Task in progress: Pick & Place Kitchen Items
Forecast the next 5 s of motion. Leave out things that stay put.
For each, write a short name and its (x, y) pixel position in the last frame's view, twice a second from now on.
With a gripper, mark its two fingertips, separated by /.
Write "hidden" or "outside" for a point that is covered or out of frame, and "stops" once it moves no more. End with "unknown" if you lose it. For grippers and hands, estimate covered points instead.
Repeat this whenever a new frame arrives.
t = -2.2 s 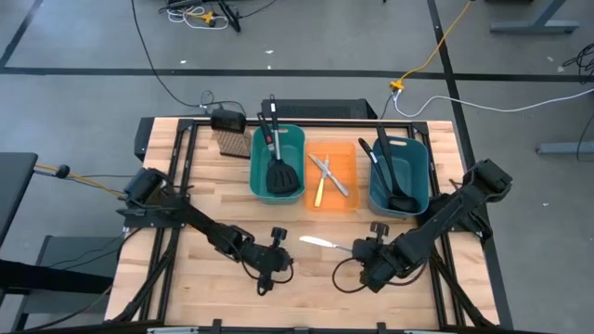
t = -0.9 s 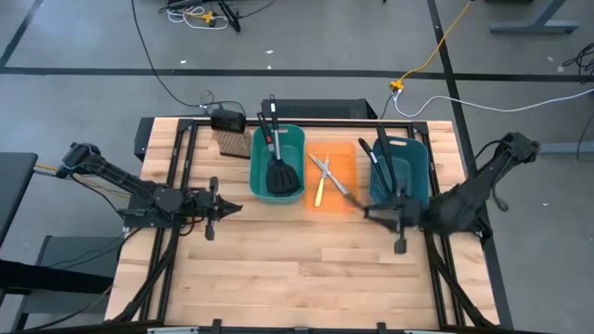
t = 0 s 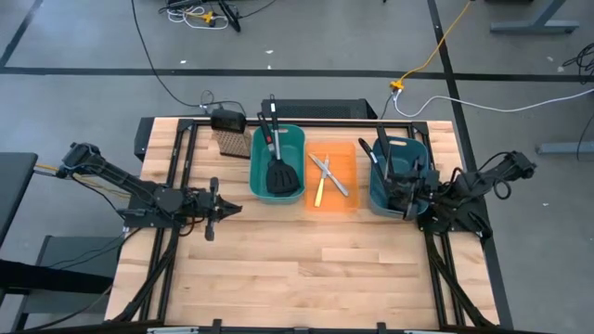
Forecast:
silver table knife: (381, 168) (390, 127) (346, 120) (341, 148) (340, 160) (337, 168) (334, 171) (333, 173) (332, 175) stops
robot's right gripper: (384, 181)/(385, 176) (387, 153)/(390, 148) (368, 148)/(372, 143) (360, 169)/(364, 165) (353, 173)/(357, 170) (347, 181)/(351, 179) (338, 184)/(342, 182) (344, 191)/(348, 190) (342, 196)/(347, 194) (339, 198)/(348, 193) (320, 175)/(325, 167)

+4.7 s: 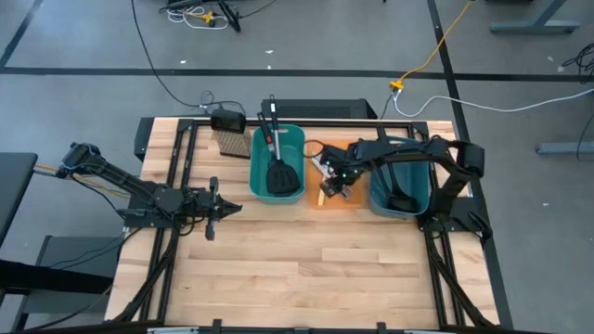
robot's left gripper: (242, 208)/(242, 209) (242, 207)/(242, 208) (238, 190)/(238, 190) (222, 176)/(222, 176) (229, 185)/(229, 185) (232, 187)/(232, 187) (232, 193)/(232, 193) stops
robot's right gripper: (333, 190)/(342, 184) (319, 181)/(320, 175) (368, 181)/(368, 181) (398, 180)/(398, 180) (395, 183)/(395, 183) (385, 182)/(385, 182) (375, 183)/(375, 183) (372, 184)/(372, 184) (375, 186)/(375, 186) stops

